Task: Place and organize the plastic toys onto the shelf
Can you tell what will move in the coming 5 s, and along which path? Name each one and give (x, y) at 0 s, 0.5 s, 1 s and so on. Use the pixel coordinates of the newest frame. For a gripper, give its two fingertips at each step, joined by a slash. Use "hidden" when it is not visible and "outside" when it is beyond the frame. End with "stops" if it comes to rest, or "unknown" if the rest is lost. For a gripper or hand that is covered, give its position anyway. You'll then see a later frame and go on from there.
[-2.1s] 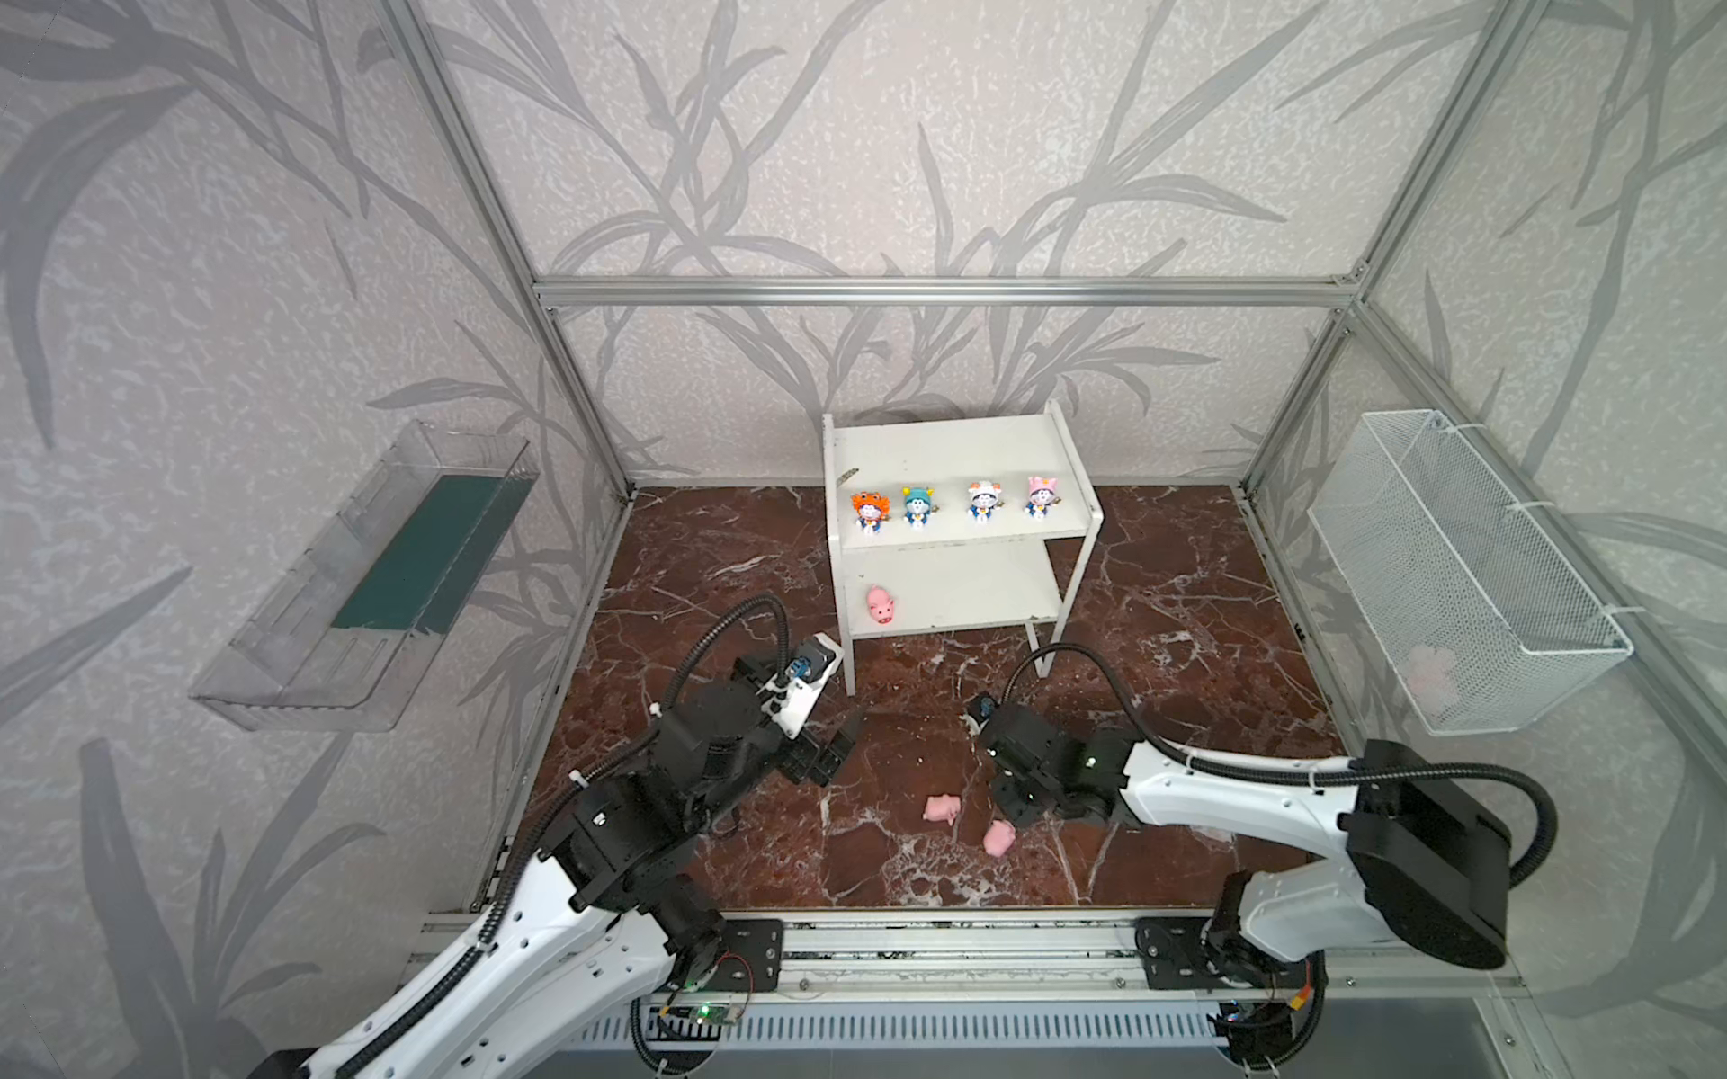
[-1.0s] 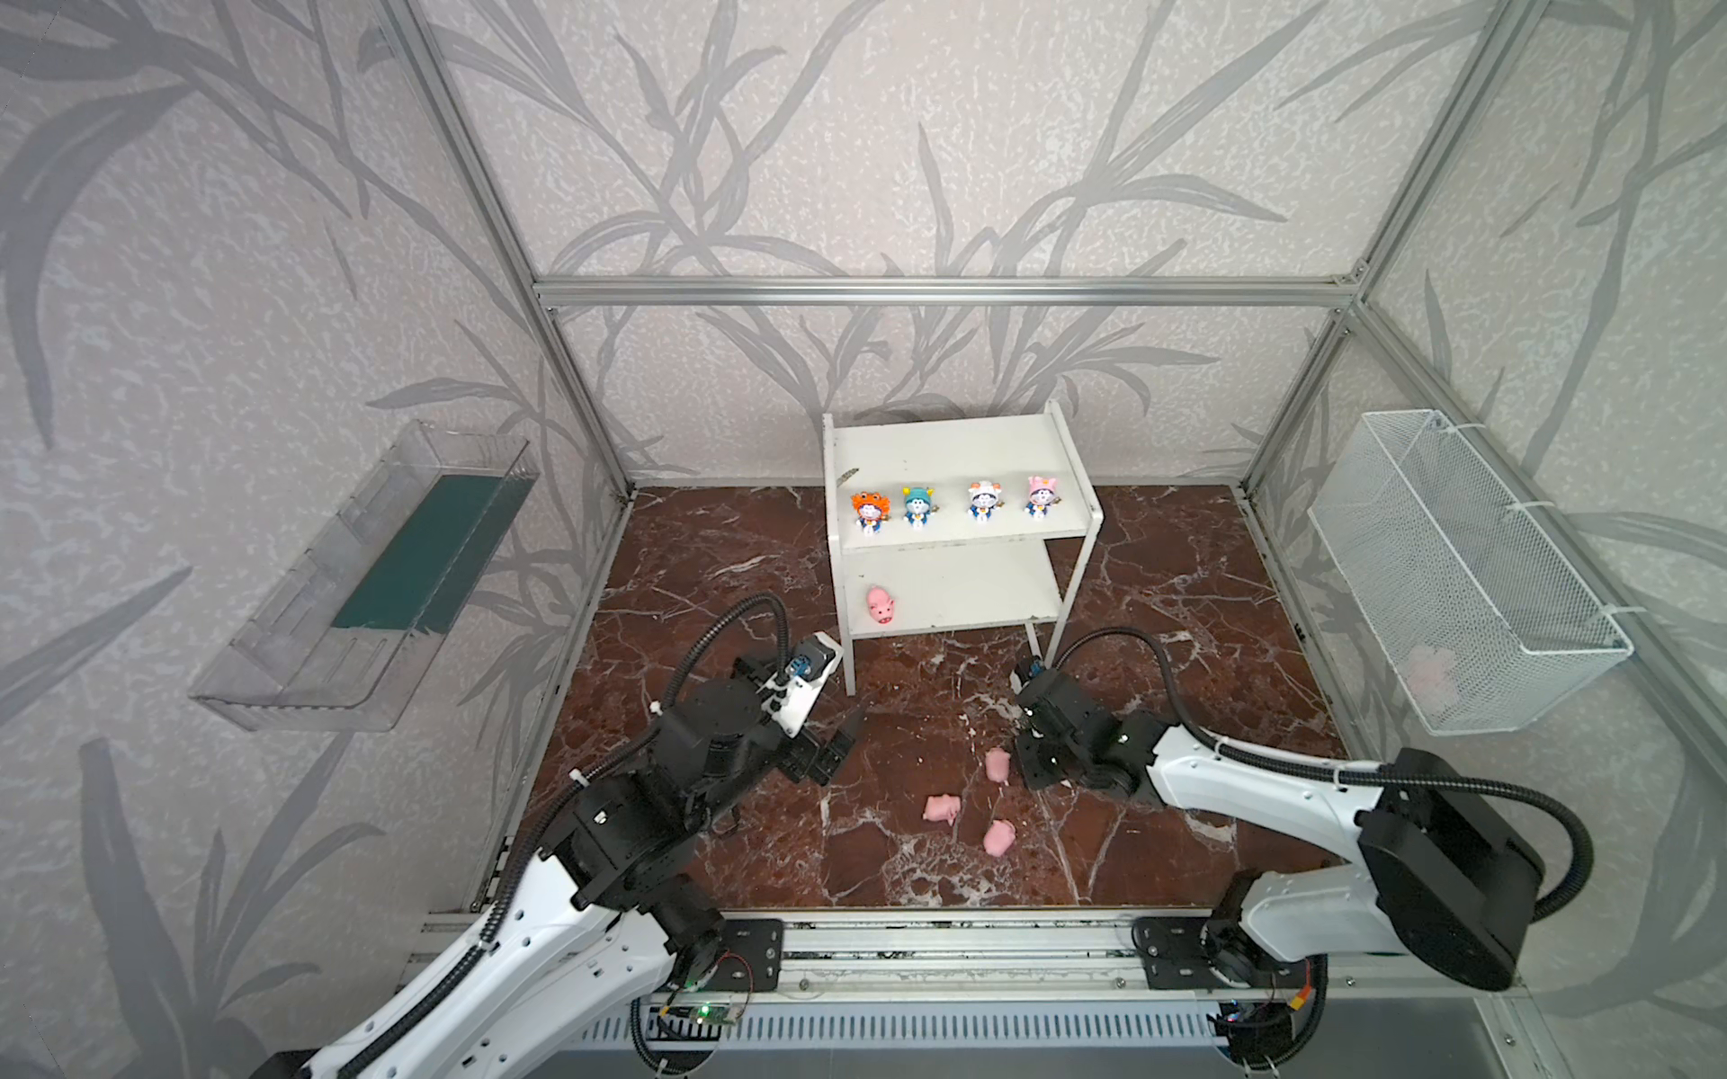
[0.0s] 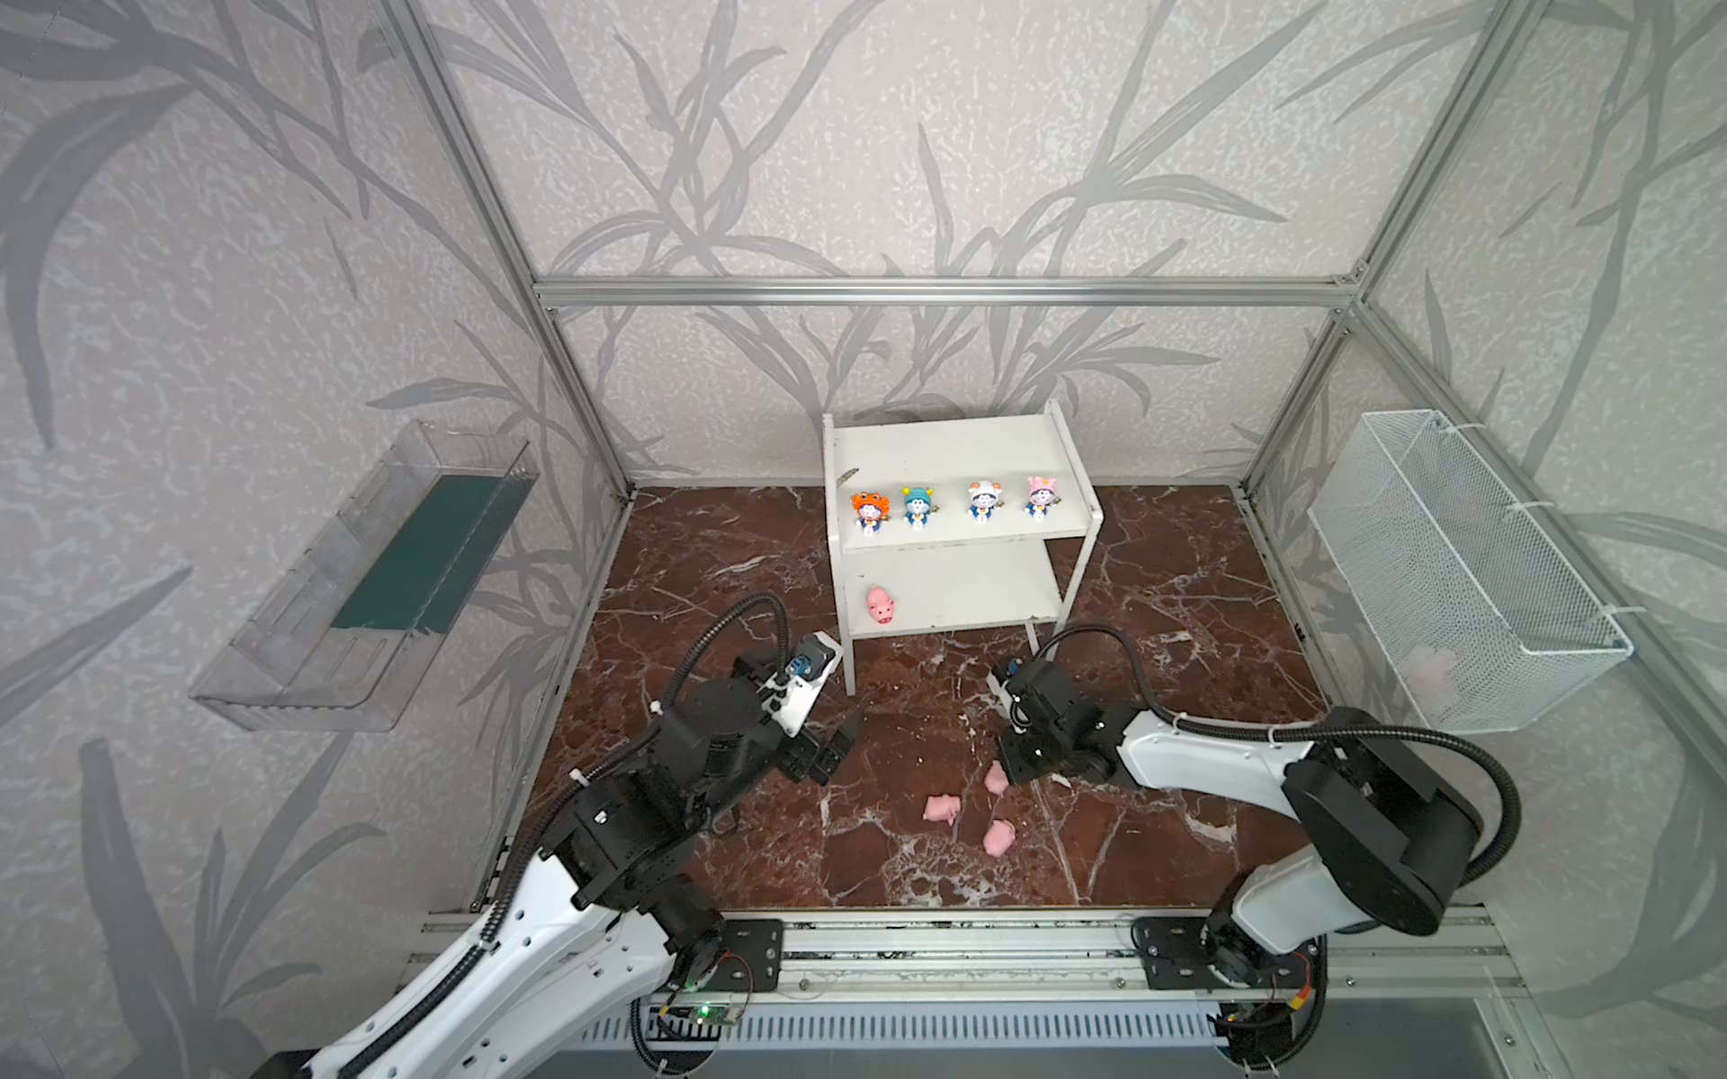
pink toy pig: (996, 780) (986, 797) (982, 800) (980, 801) (980, 801) (973, 797) (971, 789) (971, 775) (971, 749) (950, 660) (937, 624)
pink toy pig: (998, 839) (996, 841) (986, 849) (972, 859) (957, 867) stops
robot's left gripper: (800, 648)/(863, 704) (800, 648)/(863, 703) (802, 648)/(864, 704) (802, 648)/(864, 704) (803, 648)/(865, 704) (804, 649)/(866, 704) (851, 688)/(898, 755) (857, 699)/(900, 767) (844, 696)/(891, 763) (807, 675)/(866, 733) (806, 674)/(865, 733)
robot's right gripper: (999, 751)/(1003, 750) (996, 799)/(1000, 796) (1014, 822)/(1018, 819) (984, 872)/(987, 867) (991, 856)/(1007, 841) (973, 832)/(995, 809) (974, 811)/(997, 789) (969, 806)/(981, 793) (969, 774)/(980, 764) (944, 678)/(957, 669) (928, 631)/(942, 623)

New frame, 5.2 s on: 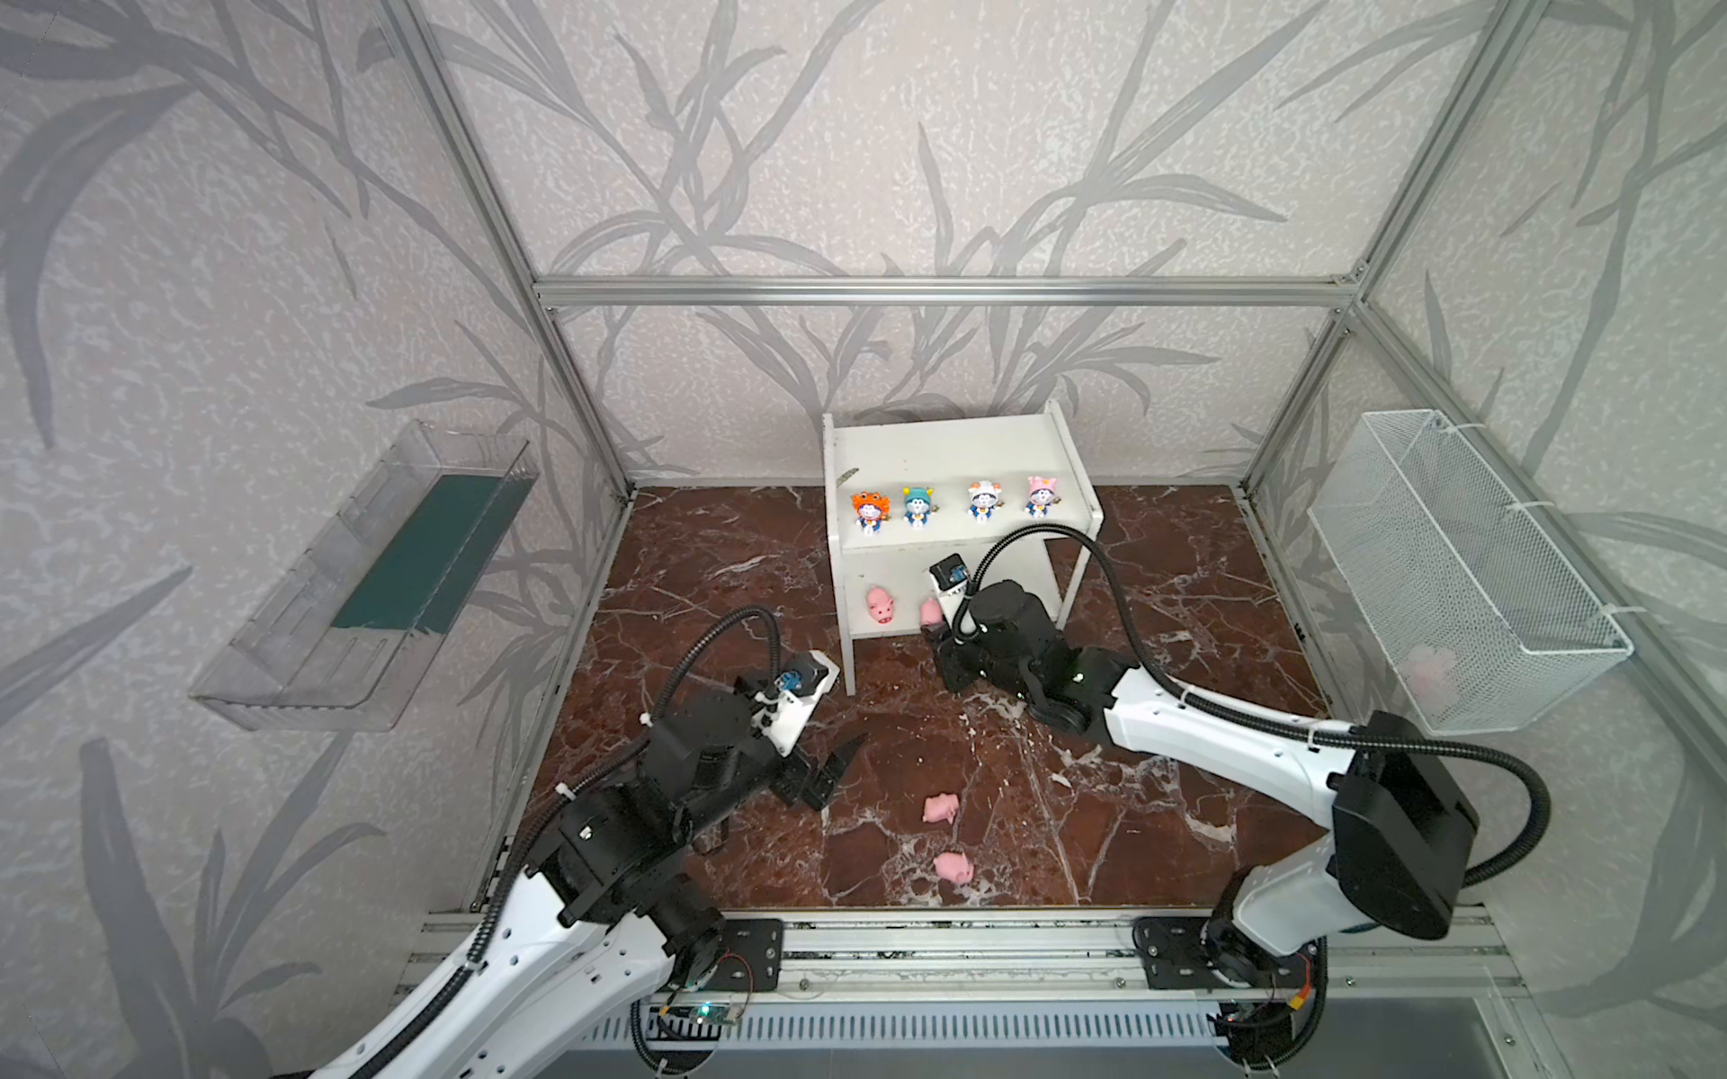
pink toy pig: (942, 809) (942, 809) (942, 809) (942, 809) (942, 809) (942, 809) (941, 803) (939, 789) (945, 785) (943, 779) (935, 774)
robot's right gripper: (925, 628)/(938, 619) (918, 618)/(934, 610) (914, 616)/(939, 603) (933, 634)/(968, 615) (974, 746)/(1009, 715) (975, 835)/(1001, 798) (943, 815)/(970, 779) (943, 780)/(974, 752) (948, 769)/(980, 744) (971, 793)/(996, 765) (946, 809)/(966, 781)

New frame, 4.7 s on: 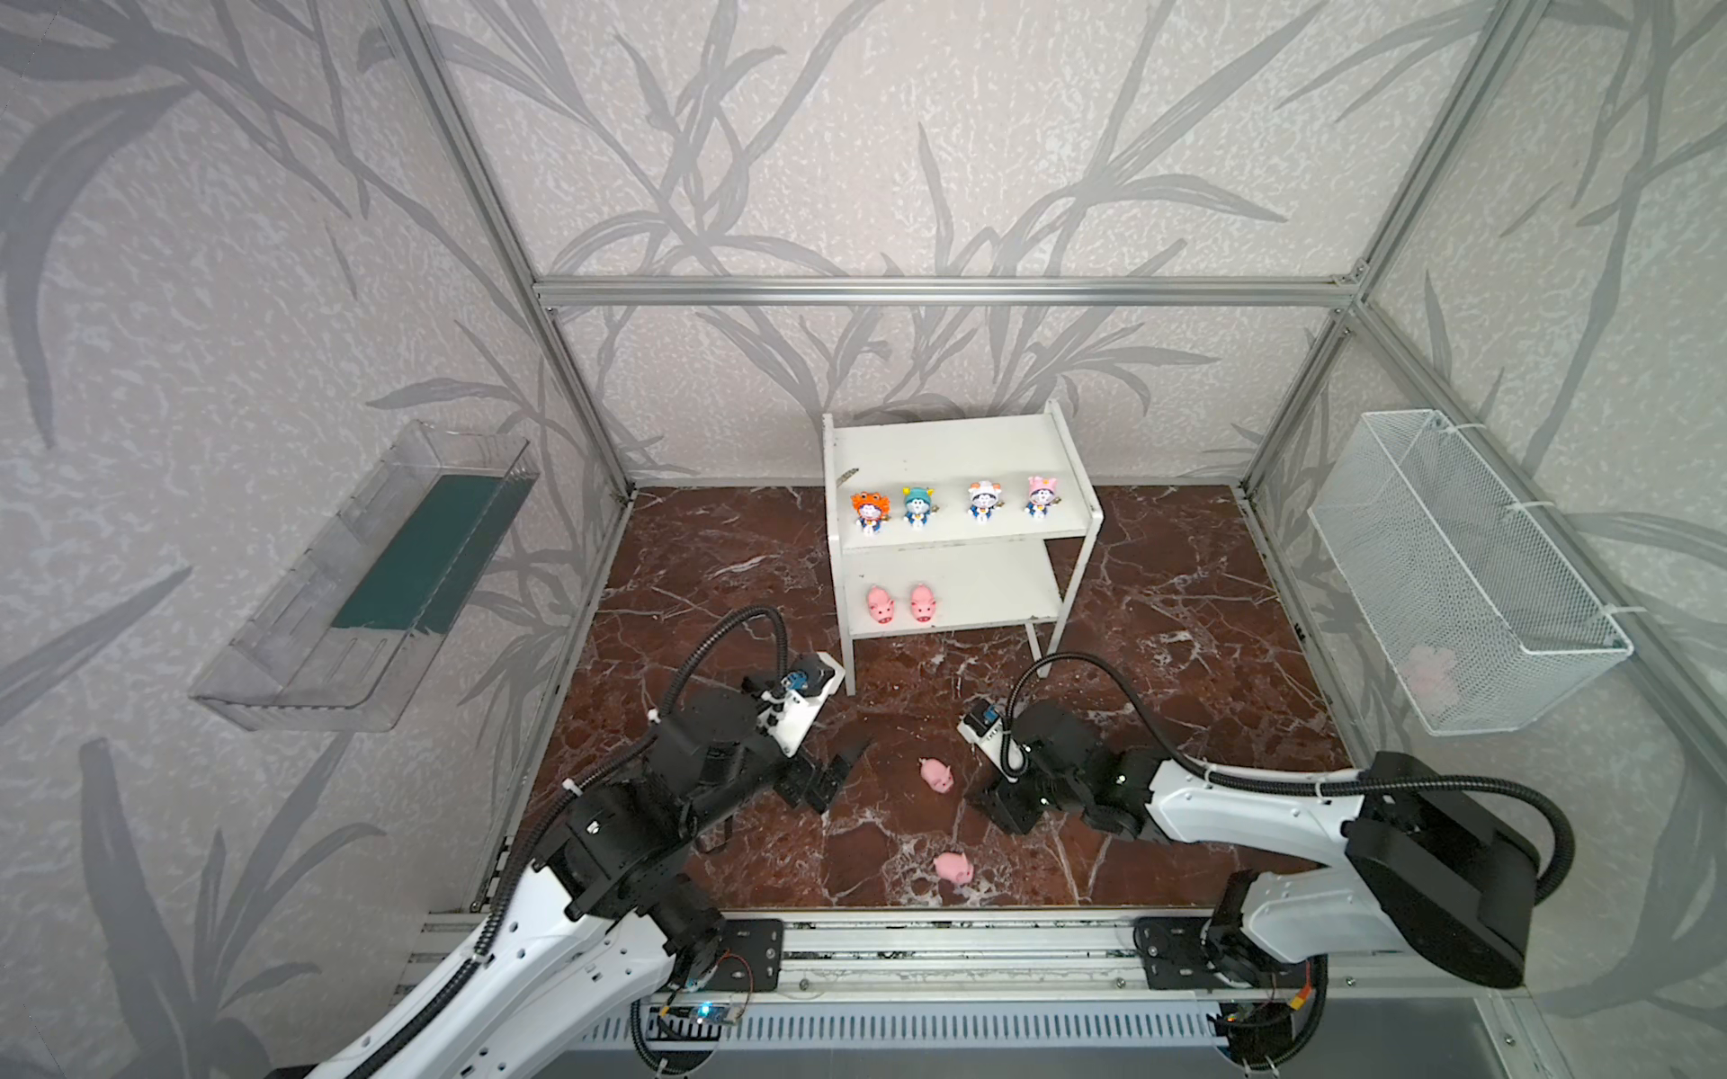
pink toy pig: (936, 774) (934, 774) (931, 774) (935, 759) (960, 720) (977, 688) (979, 651) (976, 617) (969, 601) stops
robot's left gripper: (814, 678)/(871, 738) (830, 689)/(881, 753) (843, 703)/(890, 769) (843, 703)/(890, 769) (837, 689)/(887, 753) (828, 664)/(886, 724) (806, 654)/(873, 708) (816, 653)/(882, 708) stops
robot's right gripper: (967, 800)/(989, 772) (932, 803)/(953, 775) (934, 796)/(946, 780) (940, 777)/(948, 767) (962, 732)/(971, 725) (979, 704)/(988, 698) (978, 667)/(989, 663) (974, 629)/(985, 627) (964, 613)/(975, 611) stops

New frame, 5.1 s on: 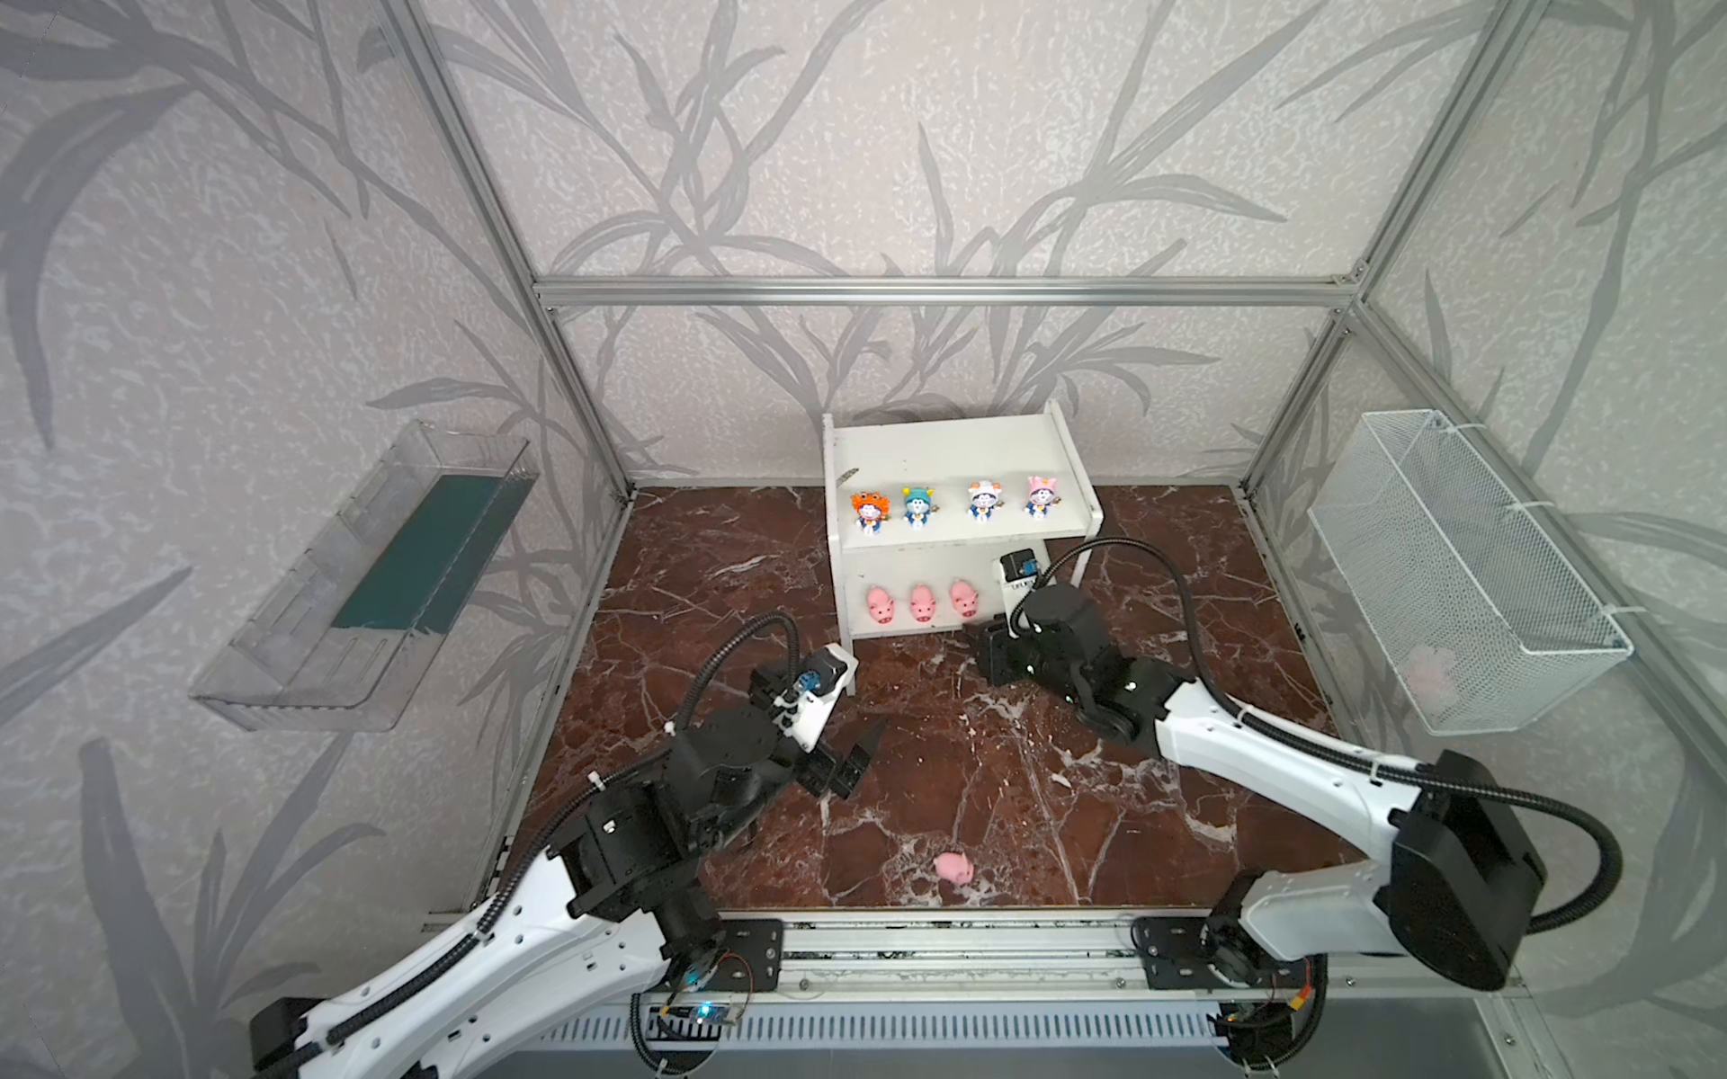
pink toy pig: (953, 869) (953, 869) (953, 869) (952, 869) (949, 869) (947, 869) (969, 809) (1004, 728) (1019, 660) (1006, 621) (1004, 608)
robot's left gripper: (824, 658)/(888, 715) (822, 668)/(885, 727) (845, 720)/(893, 793) (877, 763)/(910, 846) (882, 770)/(913, 854) (881, 770)/(912, 853) (871, 752)/(909, 831) (858, 722)/(904, 796) (861, 703)/(911, 775) stops
robot's right gripper: (964, 627)/(992, 619) (981, 739)/(1006, 718) (982, 874)/(997, 840) (964, 904)/(978, 867) (952, 896)/(961, 869) (955, 888)/(961, 872) (974, 827)/(981, 816) (1005, 748)/(1015, 740) (1017, 676)/(1028, 671) (1003, 636)/(1014, 631) (1002, 619)/(1014, 615)

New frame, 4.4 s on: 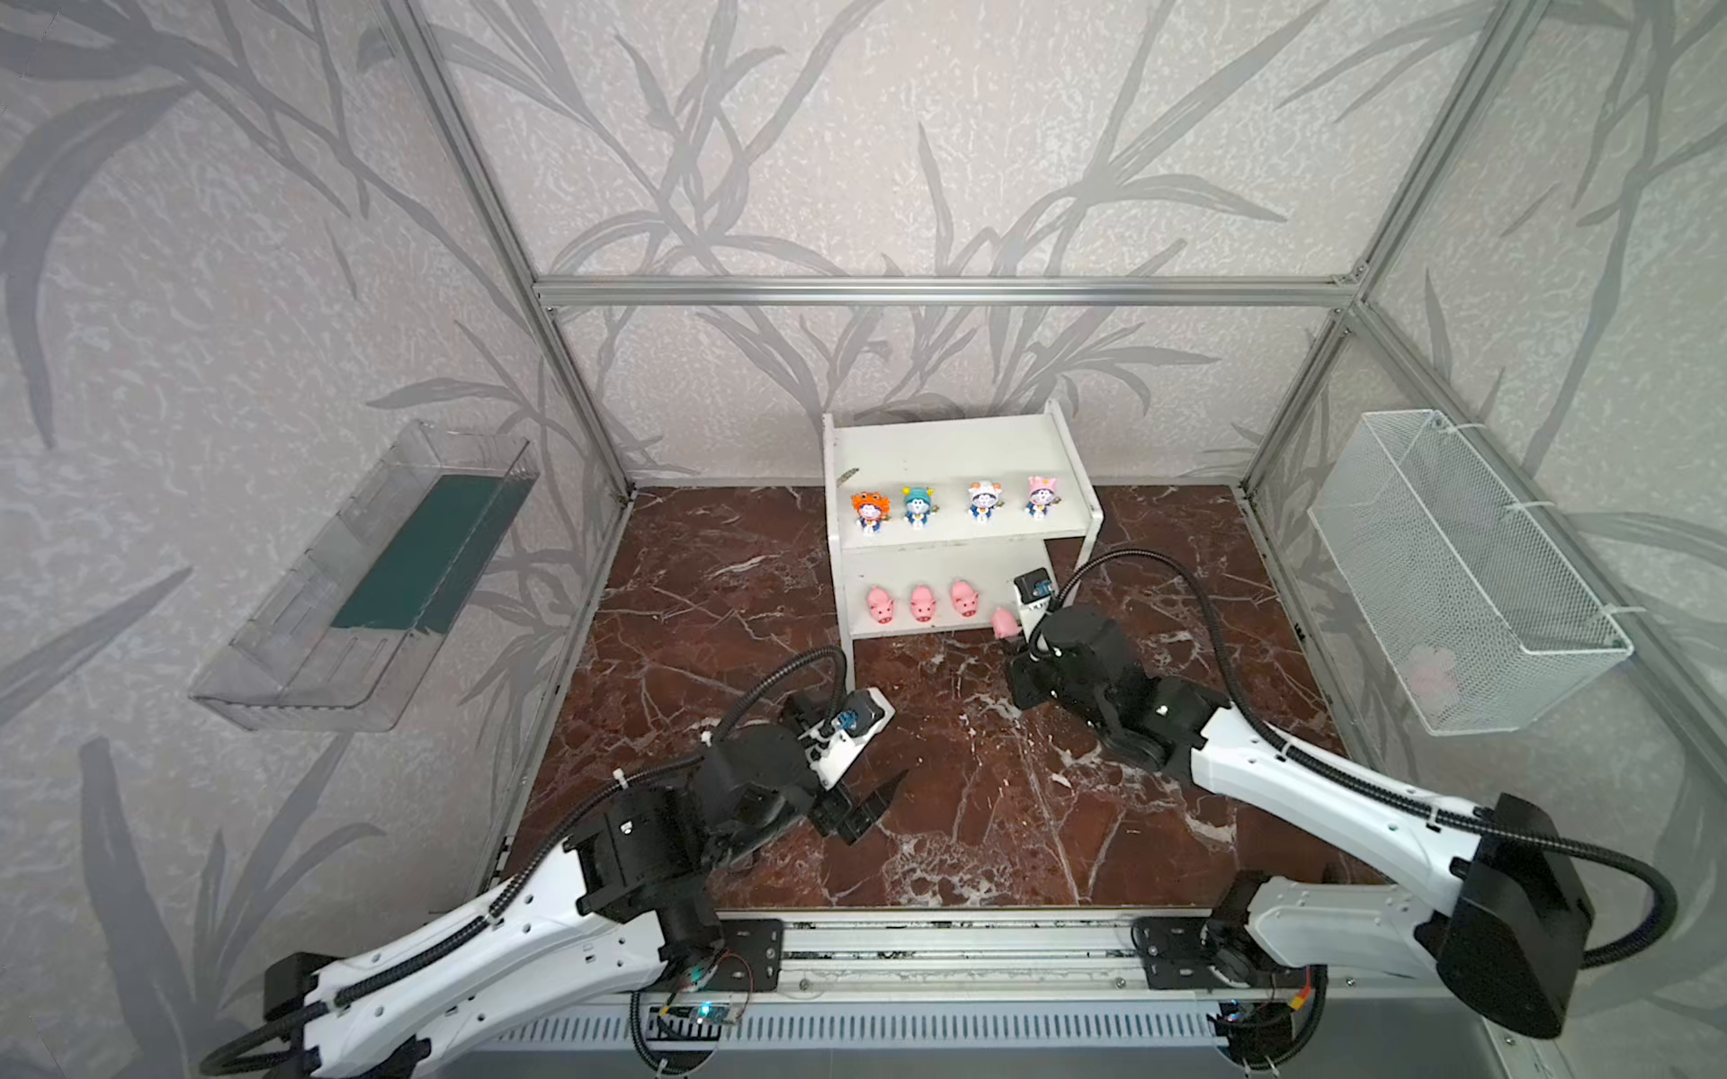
robot's left gripper: (856, 699)/(907, 771) (856, 699)/(907, 771) (855, 701)/(905, 773) (855, 701)/(905, 773) (857, 702)/(906, 774) (858, 701)/(907, 772) (859, 673)/(918, 736) (778, 654)/(856, 686) (685, 656)/(766, 656) (683, 636)/(755, 630) (694, 630)/(762, 627)
robot's right gripper: (1004, 640)/(1015, 636) (1002, 623)/(1014, 619) (999, 612)/(1011, 608) (997, 605)/(1012, 600) (993, 605)/(1016, 598) (998, 615)/(1025, 607) (1039, 667)/(1081, 653) (1101, 680)/(1159, 679) (1124, 658)/(1184, 663) (1110, 641)/(1169, 637) (1114, 627)/(1174, 622)

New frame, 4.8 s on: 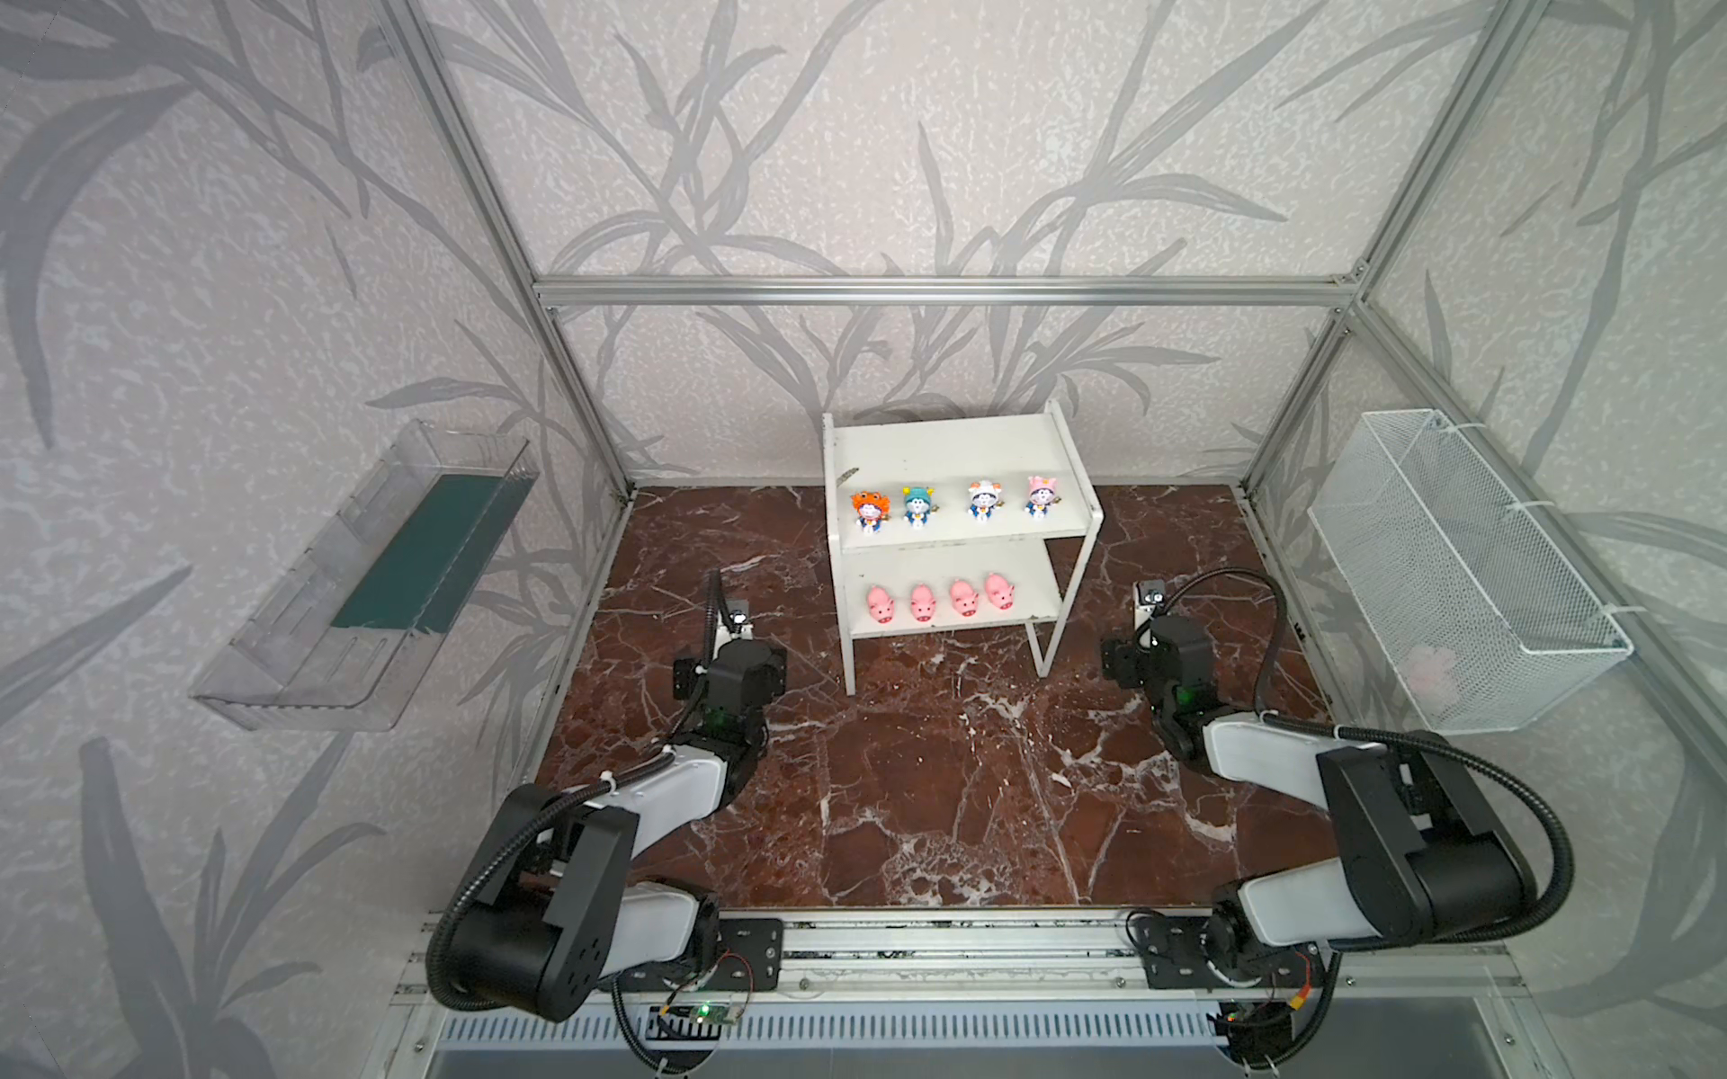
robot's right gripper: (1112, 632)/(1172, 627) (1119, 623)/(1181, 620) (1116, 624)/(1183, 620) (1116, 624)/(1183, 620) (1116, 626)/(1182, 622) (1116, 626)/(1182, 622) (1116, 626)/(1182, 622) (1102, 622)/(1165, 612) (1061, 655)/(1113, 630) (1104, 660)/(1165, 650) (1094, 635)/(1153, 621)

